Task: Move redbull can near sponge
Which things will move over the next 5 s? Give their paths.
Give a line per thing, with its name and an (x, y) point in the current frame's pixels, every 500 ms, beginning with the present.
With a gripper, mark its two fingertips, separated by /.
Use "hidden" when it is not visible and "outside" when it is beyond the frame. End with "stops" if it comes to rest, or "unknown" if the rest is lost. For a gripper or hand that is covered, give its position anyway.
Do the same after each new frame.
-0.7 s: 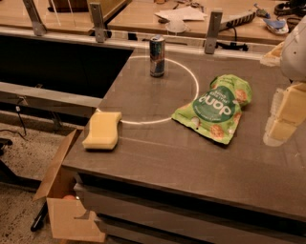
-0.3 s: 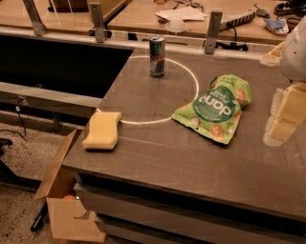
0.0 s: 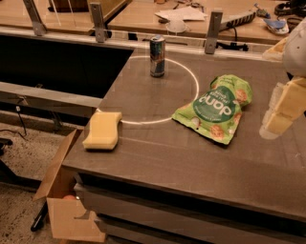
Red Bull can: (157, 56) (157, 56) (157, 56) (157, 56) (157, 56) (157, 56) (157, 56) (157, 56) (157, 56) (156, 56) (150, 57)
robot gripper with yellow fingers: (266, 134)/(265, 56) (257, 119)/(279, 52) (245, 109)/(277, 50) (232, 101)/(267, 49) (219, 94)/(257, 48) (197, 86)/(233, 46) (177, 80)/(213, 45) (164, 75)/(196, 47) (151, 70)/(179, 47) (142, 64)/(164, 46) (137, 56)/(153, 44)

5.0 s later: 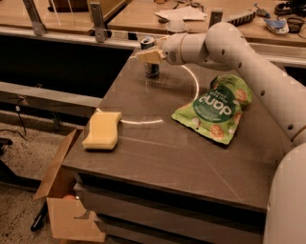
Red Bull can: (150, 57) (153, 48) (157, 42) (156, 42) (143, 54) (133, 65) (129, 73) (125, 81) (125, 87) (127, 91) (127, 93)
robot gripper with yellow fingers: (137, 56)/(153, 44) (141, 45)/(156, 33) (145, 38)/(160, 23) (143, 39)/(159, 21) (130, 50)/(147, 33) (120, 60)/(137, 44) (115, 69)/(133, 53) (111, 78)/(129, 62) (111, 85)/(130, 70) (113, 90)/(132, 74) (111, 92)/(132, 73)

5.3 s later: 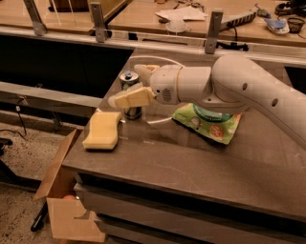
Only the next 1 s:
robot gripper with yellow fingers: (111, 102)/(137, 68) (129, 109)/(170, 64) (155, 112)/(210, 64)

